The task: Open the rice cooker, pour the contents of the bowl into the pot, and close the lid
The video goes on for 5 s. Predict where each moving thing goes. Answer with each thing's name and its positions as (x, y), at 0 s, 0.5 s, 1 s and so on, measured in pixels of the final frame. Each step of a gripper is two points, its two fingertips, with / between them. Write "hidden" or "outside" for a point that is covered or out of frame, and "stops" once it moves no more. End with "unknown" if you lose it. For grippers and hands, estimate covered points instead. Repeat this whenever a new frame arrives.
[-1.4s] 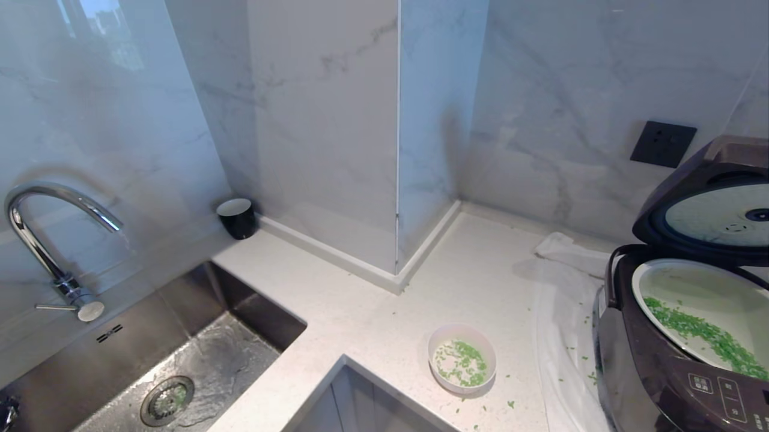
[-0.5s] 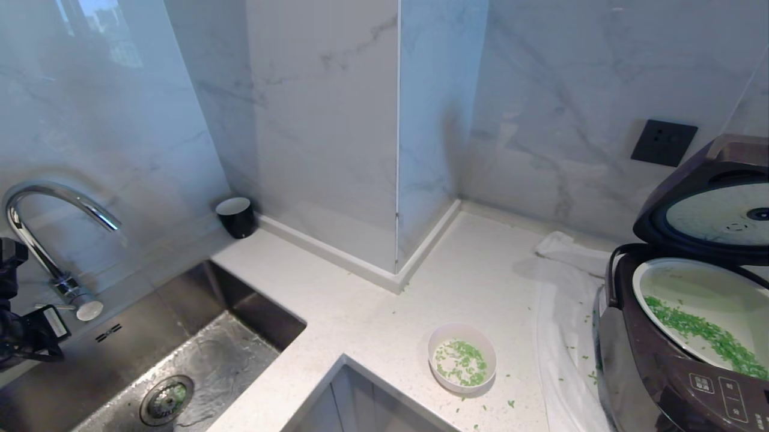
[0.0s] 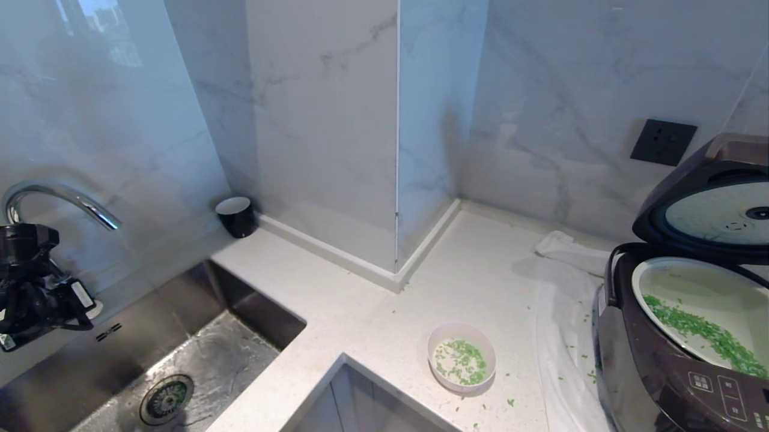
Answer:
robot's left gripper: (31, 331)/(82, 305) (21, 329)/(76, 292) (21, 323)/(75, 286) (43, 308)/(50, 304) (35, 310)/(41, 306) (28, 322)/(42, 312) (12, 325)/(52, 297) (2, 337)/(55, 299) (4, 354)/(64, 307) (70, 348)/(133, 308) (159, 329)/(208, 321)

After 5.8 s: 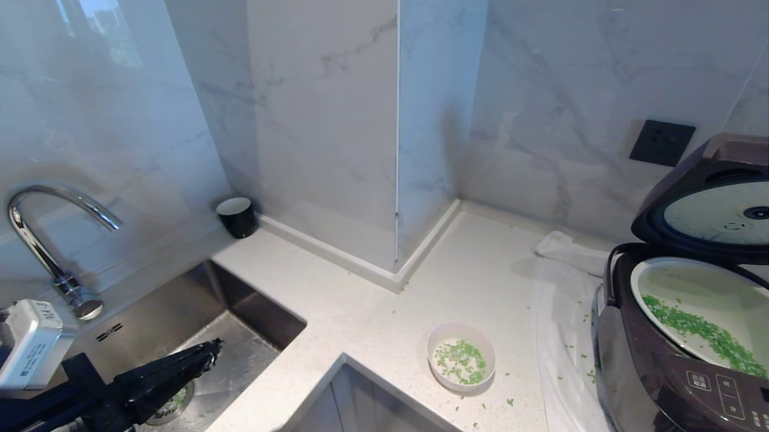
pale pink bowl with green grains: (461, 358) (461, 358) (461, 358) (461, 358) (459, 350) (452, 326) (453, 326) (396, 328) (305, 342) (232, 359) (215, 396)
rice cooker lid: (735, 200) (735, 200) (735, 200) (735, 200) (727, 196) (708, 181) (710, 180) (628, 167) (504, 154) (411, 149) (415, 161)
chrome faucet handle: (79, 310) (79, 310) (79, 310) (79, 310) (85, 304) (100, 288) (99, 287) hidden hidden hidden hidden
robot's left gripper: (209, 347)/(211, 348) (81, 349)/(84, 350) (26, 394)/(29, 395) outside outside stops

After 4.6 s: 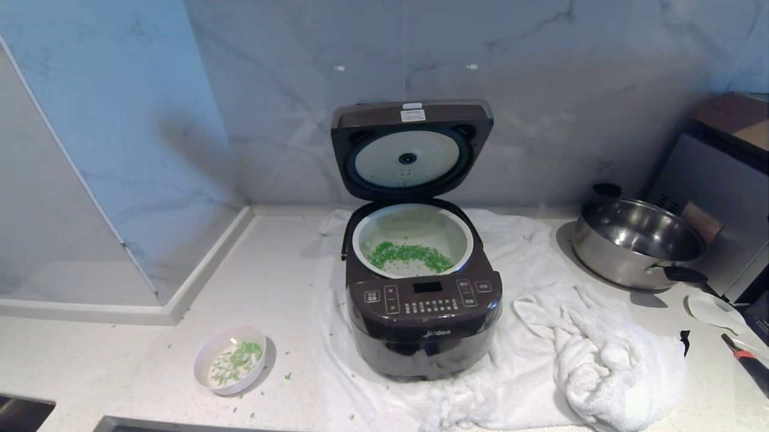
pale pink bowl with green grains: (231, 359) (213, 402) stops
rice cooker lid: (410, 149) (416, 163) stops

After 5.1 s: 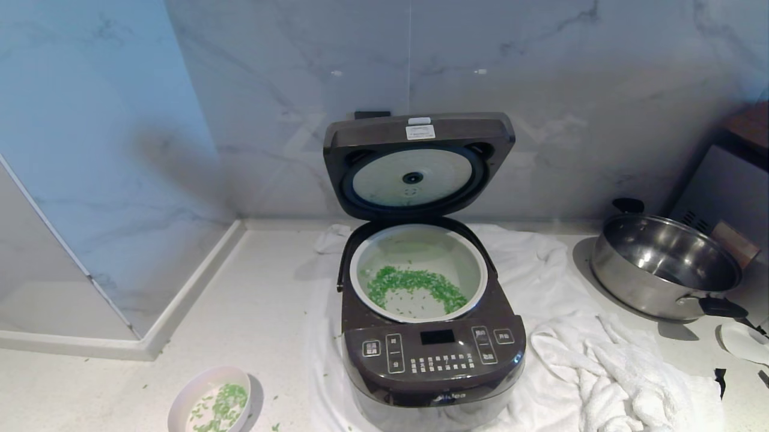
robot's left gripper: outside outside outside outside (80, 389)/(82, 390) outside outside (123, 425)/(183, 414) outside/(177, 427) outside/(189, 431) outside

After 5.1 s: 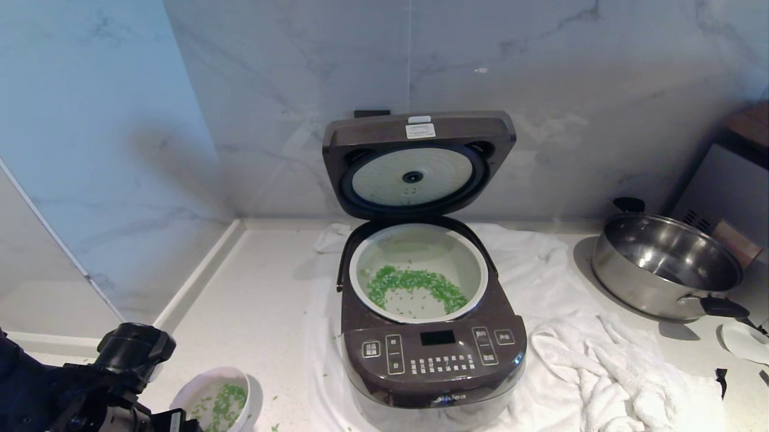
pale pink bowl with green grains: (210, 406) (212, 409) (210, 415) (212, 422) (220, 427) (232, 421) (232, 416) (223, 406) (222, 391) (224, 375) (230, 356)
robot's left gripper: outside outside outside outside outside outside outside (181, 420)/(183, 420) (184, 400)/(186, 399) (185, 384)/(187, 383) (191, 363)/(194, 362)

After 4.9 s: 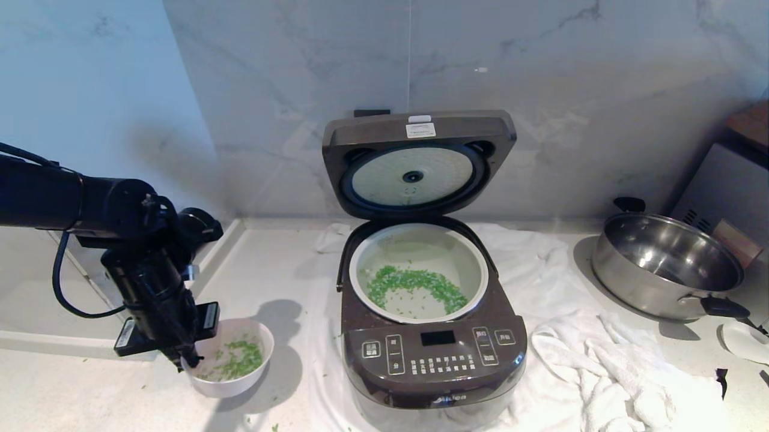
pale pink bowl with green grains: (228, 358) (242, 347) (247, 328) (252, 303) (249, 294) (241, 301) (237, 302) stops
robot's left gripper: (189, 364)/(192, 364) (203, 358)/(205, 357) (216, 333)/(219, 332) (219, 313)/(221, 312) (215, 305)/(217, 304) (206, 313)/(209, 312) (202, 315)/(205, 314) stops
robot's right gripper: outside outside outside outside (762, 303)/(763, 302) (612, 221)/(612, 220) (546, 180)/(546, 180) (524, 155)/(525, 155) (509, 145)/(509, 145) (513, 121)/(513, 121) (510, 140)/(510, 140)

